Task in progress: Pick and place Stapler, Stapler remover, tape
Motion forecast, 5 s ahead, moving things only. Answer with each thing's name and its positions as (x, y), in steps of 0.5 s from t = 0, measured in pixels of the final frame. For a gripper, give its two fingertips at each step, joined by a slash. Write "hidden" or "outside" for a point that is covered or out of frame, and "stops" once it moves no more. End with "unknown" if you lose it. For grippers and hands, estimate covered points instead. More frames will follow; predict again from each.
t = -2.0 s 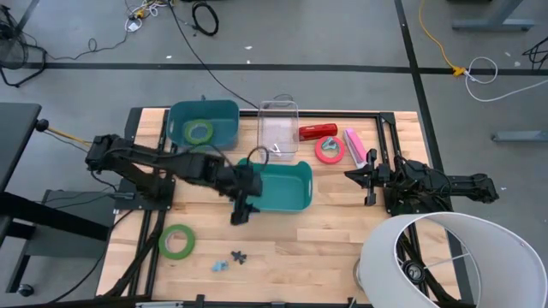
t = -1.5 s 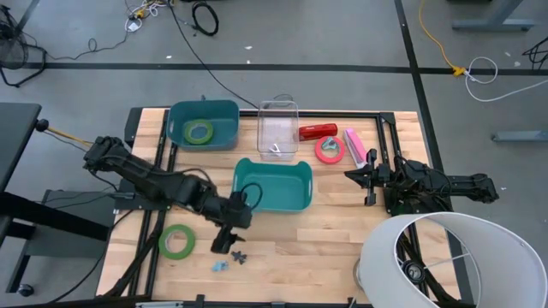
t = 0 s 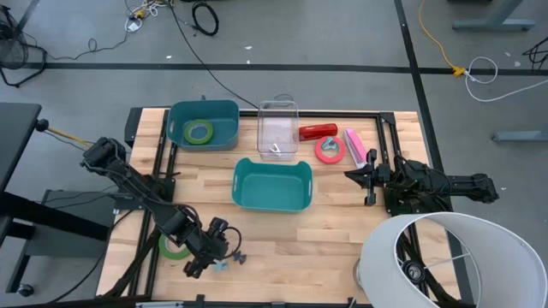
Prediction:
small dark gray plastic piece: (239, 257) (239, 257) (239, 257) (239, 257) (239, 257) (239, 257) (239, 257) (239, 257) (242, 254) (255, 242) (272, 218)
robot's left gripper: (223, 250)/(215, 264) (235, 242)/(229, 256) (239, 249)/(232, 263) (242, 247)/(235, 262) (244, 247)/(236, 264) (244, 248)/(236, 264) (243, 249)/(234, 264) (242, 250)/(235, 262) (243, 250)/(237, 259) (254, 241)/(249, 251) (273, 213)/(268, 223)

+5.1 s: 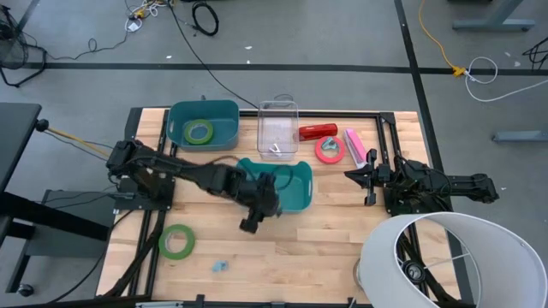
small dark gray plastic piece: (276, 210) (281, 179) (274, 139) hidden hidden hidden hidden hidden (267, 133) stops
robot's left gripper: (276, 205)/(271, 216) (280, 172)/(278, 183) (271, 135)/(273, 145) (272, 121)/(274, 130) (274, 124)/(277, 132) (274, 126)/(276, 134) (274, 127)/(278, 140) (272, 143)/(274, 158) (261, 184)/(258, 201) (251, 217)/(247, 235) (230, 244)/(223, 262)

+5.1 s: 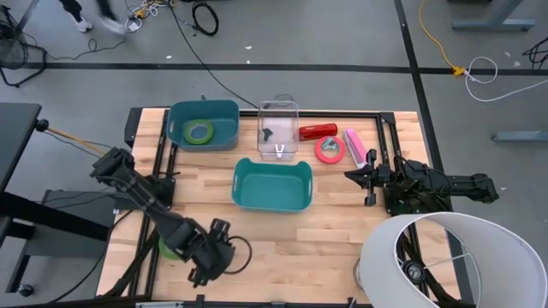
robot's left gripper: (226, 247)/(219, 265) (221, 253)/(216, 272) (221, 258)/(218, 277) (218, 261)/(217, 278) (217, 256)/(218, 273) (220, 257)/(220, 269) (220, 259)/(220, 266) (220, 261)/(220, 265) (220, 261)/(220, 265) (232, 255)/(231, 259) (251, 236)/(250, 241)

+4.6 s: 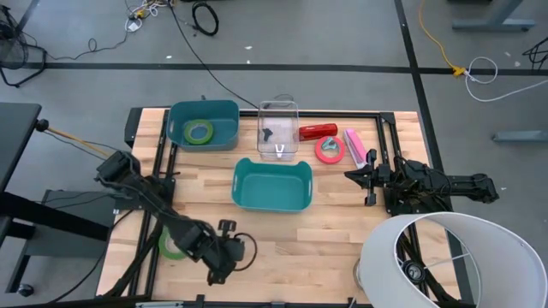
robot's left gripper: (236, 253)/(235, 257) (255, 230)/(254, 234) (271, 192)/(271, 196) (276, 164)/(276, 168) (276, 135)/(277, 139) (274, 121)/(275, 125) (277, 125)/(278, 128) (279, 125)/(280, 129) (279, 122)/(281, 134) (277, 147)/(277, 157) (276, 167)/(276, 173)

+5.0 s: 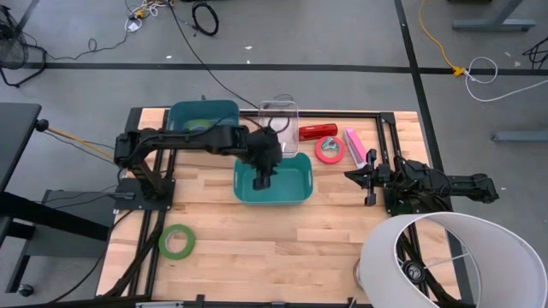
robot's left gripper: (276, 167)/(276, 173) (258, 180)/(257, 186) (247, 204)/(242, 210) (223, 228)/(216, 231) (206, 246)/(199, 249) (188, 252)/(181, 253) (190, 252)/(179, 254) (196, 246)/(179, 249) (196, 239)/(181, 242) (193, 239)/(186, 241) (192, 240)/(186, 241)

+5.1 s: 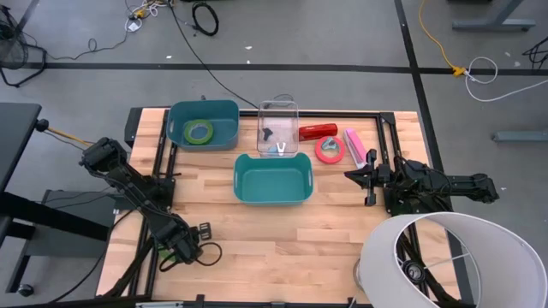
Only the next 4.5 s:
green tape roll: (176, 245) (186, 245) (211, 226) (230, 210) (244, 176) (240, 148) (232, 121) (225, 117) stops
robot's left gripper: (193, 241)/(187, 242) (208, 239)/(202, 241) (228, 217)/(223, 220) (244, 195)/(239, 200) (254, 156)/(251, 162) (250, 133)/(249, 140) (227, 104)/(229, 110) (210, 101)/(214, 105) (206, 106)/(211, 109) (209, 110)/(213, 113)

